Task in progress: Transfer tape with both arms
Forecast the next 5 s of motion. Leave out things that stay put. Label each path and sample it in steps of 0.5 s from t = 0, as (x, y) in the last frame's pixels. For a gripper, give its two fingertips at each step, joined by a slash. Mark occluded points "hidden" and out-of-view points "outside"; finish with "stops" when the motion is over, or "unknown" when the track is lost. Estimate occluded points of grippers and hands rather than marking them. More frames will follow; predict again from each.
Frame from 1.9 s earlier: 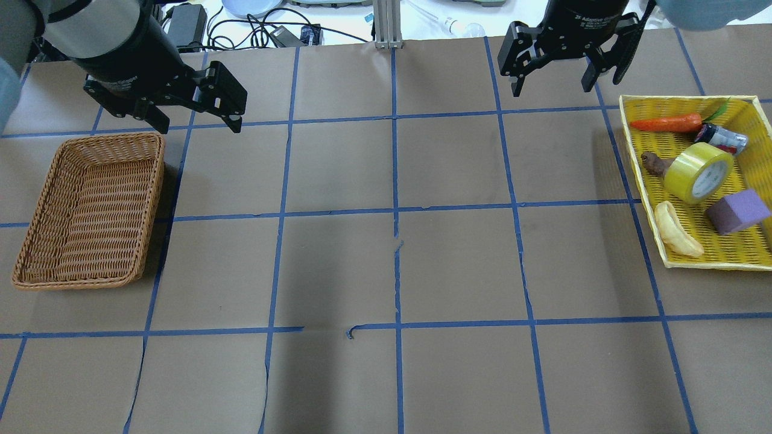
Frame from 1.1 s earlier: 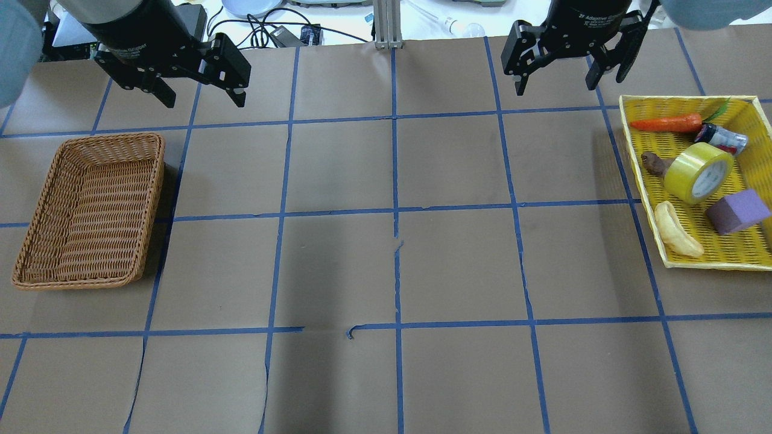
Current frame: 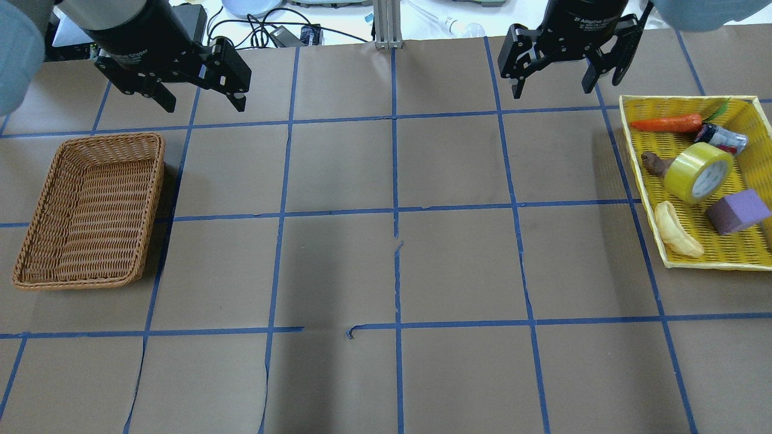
yellow tape roll: (698, 172) (698, 172) (698, 172) (698, 172) (688, 171) (683, 170) (683, 170) (683, 170) (683, 166) (685, 154) (639, 131)
robot's right gripper: (518, 94)/(583, 89) (519, 97)/(584, 93) (537, 106)/(600, 97) (637, 126)/(708, 122) (756, 154)/outside outside (721, 146)/(770, 152) (672, 145)/(712, 153) (658, 156)/(688, 161) (659, 153)/(670, 155) (642, 115)/(653, 114)

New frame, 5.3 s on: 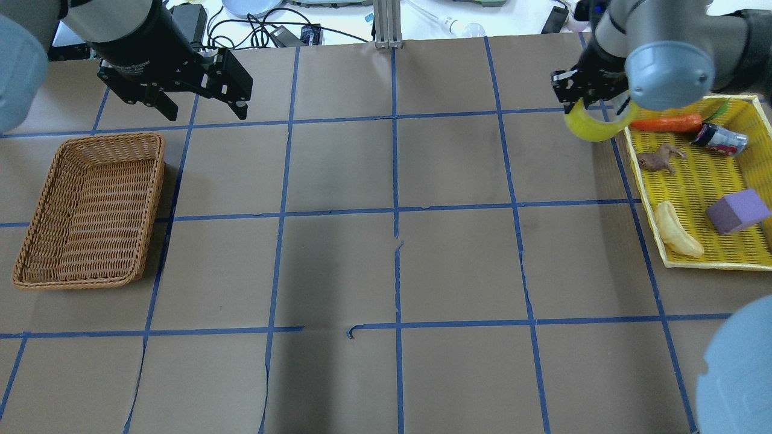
yellow tape roll: (600, 113) (465, 145) (426, 148) (398, 147) (396, 146) (396, 146) (396, 146) (396, 146) (396, 146) (381, 143) (326, 133)
robot's left gripper: (178, 116)/(242, 114) (177, 116)/(241, 114) (175, 115)/(239, 113) (173, 115)/(237, 113) (171, 110)/(235, 108) (192, 69)/(252, 67) (298, 82)/(347, 80) (337, 111)/(378, 109) (357, 140)/(395, 139) (367, 148)/(387, 147) (326, 138)/(335, 137)
robot's right gripper: (567, 109)/(579, 109) (433, 138)/(444, 140) (386, 137)/(396, 138) (375, 137)/(388, 140) (377, 112)/(419, 121) (452, 113)/(507, 119) (493, 112)/(558, 113) (494, 109)/(560, 108) (488, 103)/(552, 102) stops

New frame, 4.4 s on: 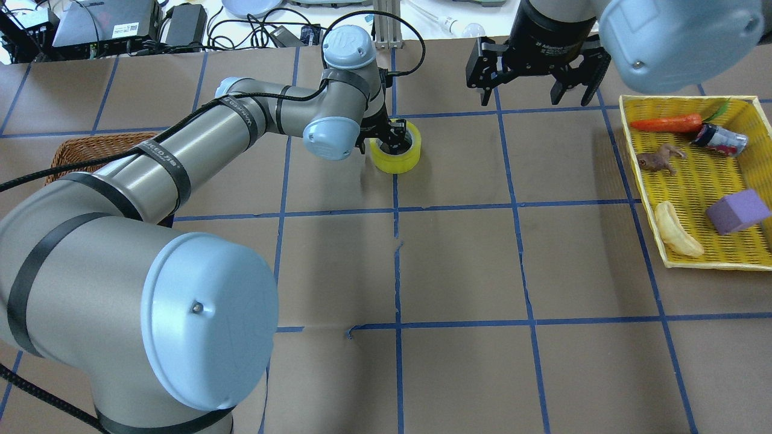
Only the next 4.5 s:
yellow tape roll: (396, 146) (341, 136) (281, 137) (212, 161) (143, 184) (103, 204) stops
robot's left gripper: (362, 149)/(392, 148) (354, 142)/(362, 142) (227, 127)/(236, 127) (79, 155)/(89, 156) (64, 193)/(72, 194) (74, 193)/(88, 195) (70, 152)/(107, 161) (121, 123)/(162, 133) (166, 118)/(217, 121) (180, 124)/(237, 128)

